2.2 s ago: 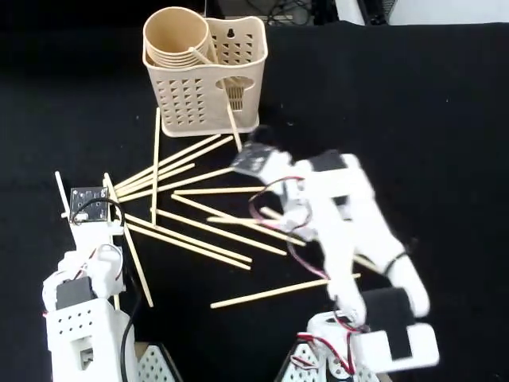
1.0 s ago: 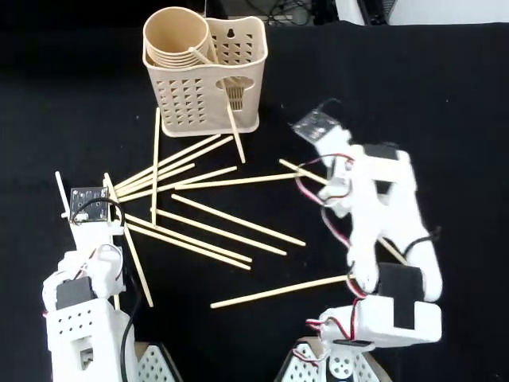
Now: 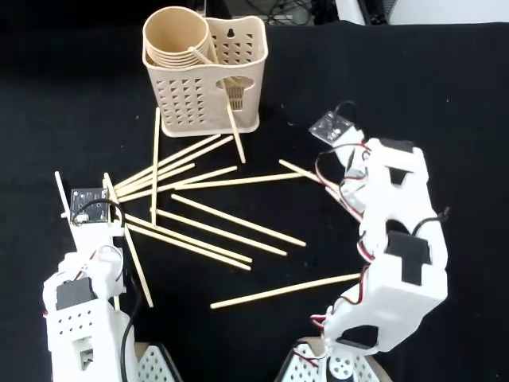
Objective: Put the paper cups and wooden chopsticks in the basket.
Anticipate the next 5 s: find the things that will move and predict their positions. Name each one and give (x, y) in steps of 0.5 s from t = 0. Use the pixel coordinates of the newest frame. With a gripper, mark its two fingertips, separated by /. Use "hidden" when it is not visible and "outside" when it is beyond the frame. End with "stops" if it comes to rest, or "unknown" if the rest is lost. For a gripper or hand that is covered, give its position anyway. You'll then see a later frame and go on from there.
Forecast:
wooden chopstick: (338, 194) (346, 188) (359, 203) (374, 222) (376, 227) (376, 227) (377, 226) (381, 214) (382, 171) (342, 69) (306, 14)
wooden chopstick: (376, 233) (376, 233) (376, 233) (376, 233) (376, 233) (376, 233) (376, 231) (380, 216) (381, 173) (341, 71) (302, 15)
right gripper: (350, 207)/(360, 197) (357, 203)/(365, 195) (370, 217)/(376, 212) (382, 236)/(389, 229) (373, 239)/(388, 225) (361, 229)/(379, 213) (357, 219)/(370, 207) (363, 203)/(369, 196) (364, 155)/(370, 149) (332, 55)/(342, 52) (301, 8)/(310, 6)

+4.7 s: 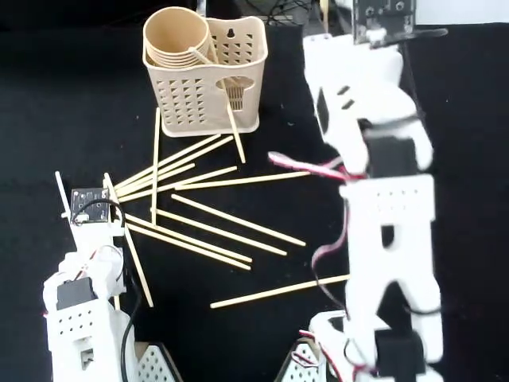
wooden chopstick: (326, 28) (293, 4) (255, 2) (256, 20) (257, 38) (249, 39) (242, 40) (235, 41) stops
wooden chopstick: (324, 30) (287, 5) (251, 2) (252, 21) (259, 38) (255, 40) (250, 42) stops
right gripper: (320, 14)/(330, 13) (288, 3)/(297, 2) (256, 0)/(265, 0) (257, 3)/(266, 2) (261, 17)/(270, 16) (271, 33)/(288, 24) (282, 48)/(305, 32) (281, 77)/(310, 56) (240, 166)/(262, 147) (219, 244)/(235, 222) (206, 259)/(221, 234)

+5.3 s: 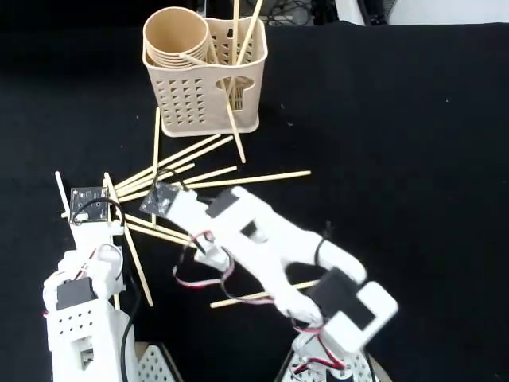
wooden chopstick: (156, 166) (154, 165) (168, 161) (169, 162) (161, 169) (160, 170) (159, 169) (159, 169) (159, 169) (159, 169) (161, 156)
wooden chopstick: (219, 232) (216, 240) (240, 221) (270, 205) (284, 187) (284, 185) (282, 181) (268, 218) (256, 241) (253, 244) (251, 246)
wooden chopstick: (184, 236) (182, 230) (209, 208) (242, 191) (256, 165) (254, 170) (248, 176) (247, 176) (247, 174) (247, 171) (246, 175)
wooden chopstick: (182, 242) (182, 232) (211, 223) (243, 211) (255, 186) (264, 171) (266, 166) (266, 166) (266, 166) (264, 173) (270, 185)
left gripper: (97, 239)/(103, 239) (97, 239)/(103, 239) (93, 233)/(100, 233) (86, 223)/(94, 223) (68, 204)/(85, 202) (65, 212)/(87, 209) (68, 222)/(92, 219) (73, 235)/(97, 232) (75, 240)/(99, 237) stops
right gripper: (202, 252)/(216, 226) (207, 242)/(212, 233) (234, 227)/(239, 218) (263, 213)/(269, 204) (276, 192)/(283, 184) (279, 201)/(297, 183) (280, 203)/(305, 173) (281, 195)/(300, 159) (279, 187)/(292, 156) (277, 180)/(287, 161) (282, 187)/(289, 175)

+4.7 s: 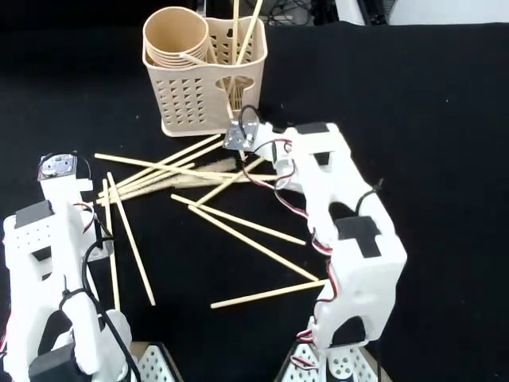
wooden chopstick: (159, 168) (163, 149) stops
wooden chopstick: (243, 180) (254, 189) (261, 214) (266, 220) (266, 220) (266, 220) (266, 220) (265, 219) (264, 215) (262, 214) (262, 211)
wooden chopstick: (247, 169) (246, 179) (244, 185) (243, 181) (242, 184) (253, 195) (266, 205) (268, 208) (265, 210) (265, 206) (266, 203)
wooden chopstick: (262, 177) (274, 190) (287, 207) (291, 213) stops
right gripper: (277, 178)/(285, 163) (285, 193)/(292, 182) (290, 215)/(301, 191) (279, 209)/(291, 181) (269, 195)/(276, 179) (280, 204)/(284, 196) (286, 228)/(293, 209) (282, 233)/(291, 211) (279, 226)/(287, 211) (271, 225)/(280, 206) (261, 220)/(268, 201)

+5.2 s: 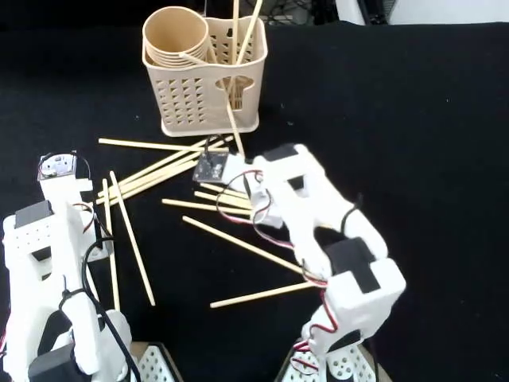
wooden chopstick: (262, 208) (261, 210) (267, 198) (269, 199) (268, 203) stops
wooden chopstick: (232, 211) (234, 214) (262, 184) (276, 209) (284, 248) (281, 302) (276, 327) stops
wooden chopstick: (266, 203) (264, 206) (277, 171) (286, 133) (293, 98) (299, 62) (293, 26) hidden hidden hidden (264, 32)
wooden chopstick: (287, 213) (286, 215) (299, 180) (307, 152) (313, 127) (311, 112) (333, 197) (367, 277) (379, 290) stops
left gripper: (75, 240)/(99, 237) (75, 240)/(99, 237) (75, 240)/(99, 237) (75, 240)/(99, 237) (75, 240)/(99, 237) (75, 240)/(99, 237) (79, 244)/(105, 240) (82, 246)/(109, 242) stops
right gripper: (257, 216)/(262, 201) (259, 216)/(264, 204) (275, 182)/(280, 170) (286, 146)/(293, 136) (296, 111)/(305, 104) (297, 69)/(310, 65) (285, 22)/(300, 19) (275, 3)/(287, 0) (270, 9)/(281, 5) (267, 16)/(277, 13) (265, 24)/(273, 20)

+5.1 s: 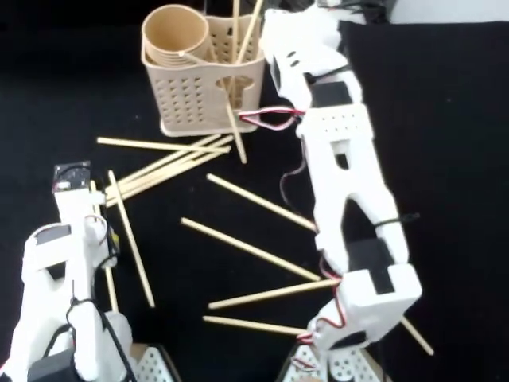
wooden chopstick: (264, 32) (255, 43) (249, 40) stops
wooden chopstick: (105, 248) (105, 248) (105, 248) (105, 248) (105, 248) (105, 248) (103, 249) (98, 250) (94, 250) (90, 249) (84, 242)
pale wooden chopstick: (77, 237) (77, 237) (77, 237) (77, 237) (77, 237) (78, 237) (80, 238) (85, 240) (89, 242) (87, 241) (81, 234)
left gripper: (82, 247)/(109, 243) (82, 247)/(109, 243) (82, 247)/(109, 243) (80, 245)/(108, 241) (69, 239)/(102, 232) (64, 234)/(102, 226) (68, 236)/(104, 229) (77, 235)/(100, 230) (84, 232)/(96, 230) (82, 228)/(91, 226) (76, 220)/(85, 218)
right gripper: (264, 25)/(272, 22) (255, 36)/(277, 18) (270, 35)/(296, 17) (312, 57)/(335, 40) (313, 97)/(333, 81) (307, 129)/(323, 115) (308, 148)/(319, 140) (313, 175)/(322, 169) (317, 207)/(327, 201) (309, 223)/(317, 217) (295, 228)/(303, 221)

